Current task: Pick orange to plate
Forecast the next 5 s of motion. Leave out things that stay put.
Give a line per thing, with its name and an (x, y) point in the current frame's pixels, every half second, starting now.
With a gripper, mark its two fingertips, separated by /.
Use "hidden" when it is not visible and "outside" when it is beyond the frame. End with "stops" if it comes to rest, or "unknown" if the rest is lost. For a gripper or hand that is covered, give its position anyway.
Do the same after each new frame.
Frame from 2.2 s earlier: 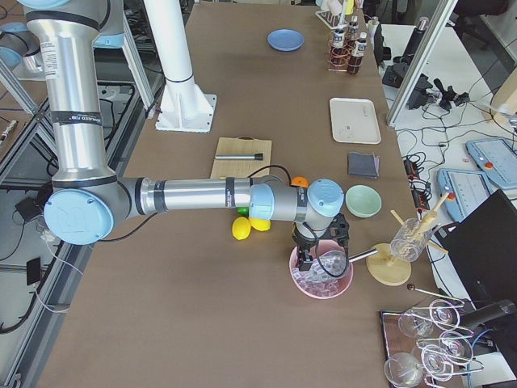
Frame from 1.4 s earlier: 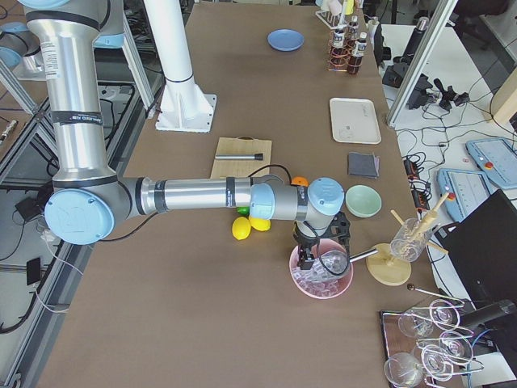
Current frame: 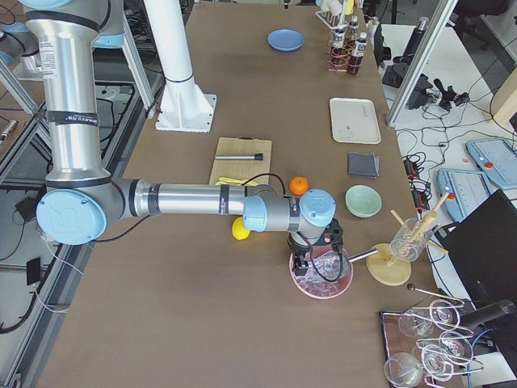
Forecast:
robot's left gripper: (288, 2)/(286, 8) (284, 3)/(281, 10) (285, 3)/(282, 9) (286, 3)/(283, 9) (287, 2)/(283, 8) (287, 4)/(283, 10) (289, 12)/(285, 18) (289, 19)/(286, 24) (292, 25)/(289, 31) (292, 29)/(290, 34) (292, 31)/(290, 34)
robot's right gripper: (292, 242)/(296, 269) (287, 244)/(291, 271) (287, 243)/(291, 271) (286, 242)/(290, 270) (288, 241)/(292, 268) (288, 240)/(292, 267) (291, 232)/(296, 258) (293, 229)/(298, 255) stops

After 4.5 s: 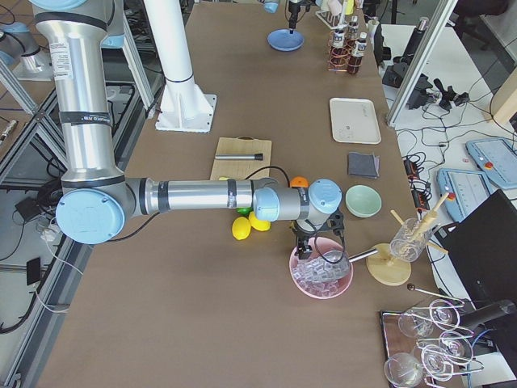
blue plate: (285, 40) (286, 40) (288, 40) (293, 44) (298, 48) (291, 73) (280, 96) (273, 108) (272, 110) stops
orange: (299, 186) (299, 186) (299, 186) (299, 186) (299, 186) (299, 186) (299, 186) (299, 186) (298, 186) (298, 186) (303, 167)
robot's left gripper: (292, 29)/(290, 34) (292, 31)/(290, 34) (292, 33)/(291, 34) (297, 35)/(297, 35) (299, 37)/(299, 37) (288, 61)/(289, 61) (276, 86)/(276, 86) (267, 97)/(267, 97) (266, 99)/(266, 99) (267, 98)/(268, 100) (273, 90)/(275, 94)
robot's right gripper: (292, 228)/(298, 253) (293, 226)/(299, 251) (294, 225)/(300, 250) (298, 220)/(304, 244) (309, 196)/(313, 219) (310, 184)/(313, 204) (307, 177)/(309, 196) (303, 174)/(306, 193) (299, 177)/(302, 194) (299, 177)/(302, 194) (304, 166)/(306, 180)

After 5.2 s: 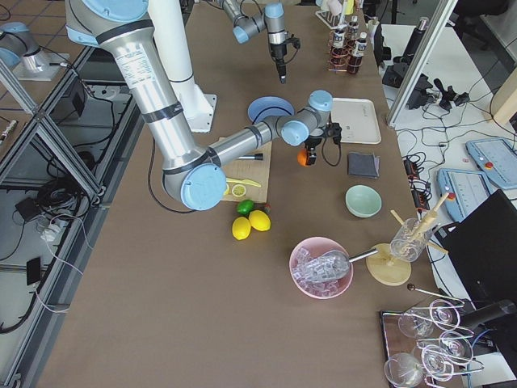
orange: (305, 158) (288, 133) (271, 110) stops
robot's left gripper: (279, 83)/(281, 86) (293, 60)/(294, 63) (298, 48)/(298, 52) (297, 46)/(297, 51) (297, 45)/(297, 50) (301, 30)/(300, 37) outside/(301, 6) outside outside outside outside
robot's right gripper: (307, 152)/(308, 165) (289, 118)/(288, 131) (272, 104)/(270, 115) (269, 104)/(267, 115) (270, 105)/(268, 117) (285, 108)/(283, 122) (308, 142)/(310, 160) (309, 203)/(316, 227) (290, 249)/(296, 279) (281, 263)/(286, 294) (281, 264)/(286, 295)

